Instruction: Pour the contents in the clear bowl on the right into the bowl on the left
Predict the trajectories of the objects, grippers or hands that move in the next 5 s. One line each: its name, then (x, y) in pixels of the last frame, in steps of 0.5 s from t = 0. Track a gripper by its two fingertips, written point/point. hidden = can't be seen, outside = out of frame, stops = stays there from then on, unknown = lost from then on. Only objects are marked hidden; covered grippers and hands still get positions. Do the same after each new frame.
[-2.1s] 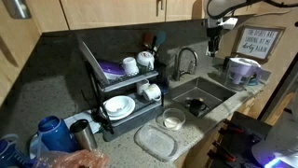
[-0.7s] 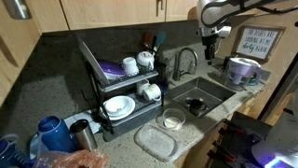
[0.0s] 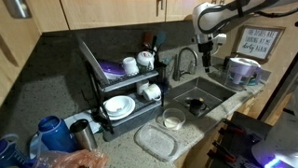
gripper: (209, 66)/(207, 72) (208, 69)/(207, 74) (208, 69)/(207, 75) (207, 77)/(205, 82) (205, 87)/(203, 92) (205, 88)/(204, 93) (203, 91)/(202, 96) (198, 97)/(197, 104) (192, 102)/(189, 109) (190, 107)/(185, 114) (187, 108)/(181, 115)

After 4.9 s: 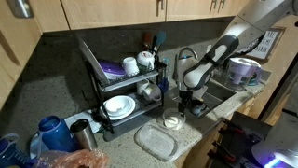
round clear plastic bowl: (174, 119) (174, 119) (174, 119) (174, 119) (173, 116) (172, 111) (174, 112) (175, 113) (175, 112) (176, 113) (176, 115)
white rice grains: (172, 122) (172, 122) (172, 122) (172, 122) (171, 119) (171, 114) (173, 114) (173, 114) (174, 113) (175, 113) (175, 115)
gripper: (188, 109)/(183, 116) (184, 104)/(177, 109) (183, 107)/(177, 113) (182, 111)/(179, 114) (179, 111)/(179, 111) (178, 104)/(177, 105) (178, 104)/(178, 105) (178, 103)/(178, 104) stops

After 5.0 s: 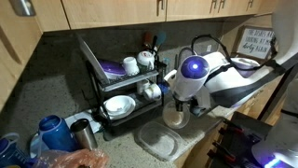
round clear plastic bowl: (176, 115) (175, 115) (173, 115) (171, 116) (166, 120) (161, 120) (158, 119) (156, 118) (155, 116) stops
white rice grains: (175, 115) (174, 115) (172, 115) (169, 116) (164, 120) (160, 120) (157, 119) (156, 119) (155, 118) stops
gripper: (176, 102)/(176, 104) (175, 101)/(175, 103) (174, 101)/(174, 103) (171, 102)/(171, 104) (167, 108)/(167, 110) (163, 108)/(163, 110) (160, 106)/(160, 108) (159, 106)/(159, 107) stops

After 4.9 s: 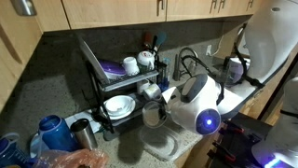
round clear plastic bowl: (155, 114) (155, 114) (154, 113) (152, 112) (152, 112) (151, 111) (150, 111) (149, 110) (150, 109) (150, 108) (151, 106)
white rice grains: (153, 116) (154, 117) (153, 116) (151, 115) (150, 115) (149, 115) (148, 115) (148, 114) (148, 112) (148, 111) (149, 109)
gripper: (159, 104)/(159, 105) (161, 104)/(160, 105) (160, 103)/(159, 104) (158, 102)/(158, 103) (158, 102)/(158, 103) (158, 102)/(157, 103) (157, 101)/(156, 103) (157, 101)/(156, 102) (158, 99)/(157, 101) (158, 99)/(157, 100) (159, 97)/(158, 98)

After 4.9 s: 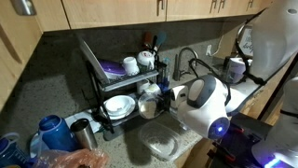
round clear plastic bowl: (151, 106) (152, 104) (152, 104) (152, 104) (153, 104) (156, 104) (160, 103) (163, 103) (162, 104) (162, 106) (161, 107)
white rice grains: (149, 110) (150, 108) (151, 108) (151, 108) (152, 108) (155, 108) (158, 107) (162, 107) (161, 108) (160, 110) (159, 112)
gripper: (158, 97)/(157, 98) (160, 96)/(159, 97) (160, 96)/(159, 97) (160, 96)/(160, 98) (161, 96)/(160, 98) (161, 96)/(160, 98) (170, 96)/(169, 97) (171, 95)/(170, 96) (171, 95)/(170, 96) (170, 97)/(169, 99) (169, 99)/(168, 101)

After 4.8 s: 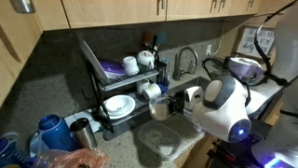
round clear plastic bowl: (161, 107) (160, 108) (160, 109) (160, 110) (160, 111) (160, 111) (159, 108) (158, 105) (157, 102) (157, 100) (156, 99)
white rice grains: (160, 111) (159, 113) (158, 115) (159, 115) (160, 116) (160, 116) (159, 118) (159, 124) (159, 131) (159, 137) (159, 140)

